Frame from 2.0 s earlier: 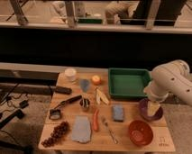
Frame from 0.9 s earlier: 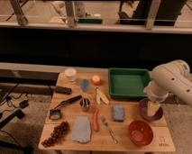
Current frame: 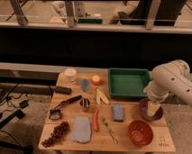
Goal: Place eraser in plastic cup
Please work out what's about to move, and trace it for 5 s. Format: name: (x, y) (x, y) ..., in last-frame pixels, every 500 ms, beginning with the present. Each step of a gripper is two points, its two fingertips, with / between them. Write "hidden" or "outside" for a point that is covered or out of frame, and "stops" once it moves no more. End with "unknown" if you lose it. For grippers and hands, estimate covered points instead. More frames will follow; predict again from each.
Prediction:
robot's right gripper: (150, 113)/(145, 91) (150, 113)/(145, 91) (140, 113)/(135, 92) (122, 113)/(115, 91) (104, 113)/(96, 92) (90, 113)/(82, 93) (77, 114)/(67, 95) (77, 114)/(68, 95) (72, 111)/(63, 93) (63, 103)/(54, 87) (61, 100)/(54, 84)

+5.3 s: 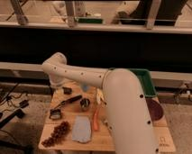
robot's right gripper: (60, 100)/(54, 84) (60, 100)/(54, 84) (60, 99)/(54, 83) (58, 96)/(52, 82) (60, 96)/(54, 82) (62, 96)/(57, 82) (64, 96)/(60, 83) (65, 97)/(61, 83) (66, 97)/(62, 84) (66, 98)/(61, 85) (65, 97)/(61, 87)

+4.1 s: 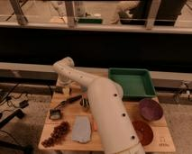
black rectangular eraser: (63, 90) (63, 91) (62, 91) (62, 91) (63, 88) (66, 85) (71, 84) (76, 83) (80, 81) (81, 81) (83, 82)
robot's right gripper: (66, 97)/(62, 84) (65, 98)/(61, 85) (65, 97)/(62, 87) (63, 92)/(63, 90) (64, 88)/(63, 86) (68, 85)/(68, 84) (74, 84)/(73, 83) (80, 83)/(80, 82) (82, 83)/(82, 81) (83, 83)/(83, 81) (84, 83)/(84, 81)

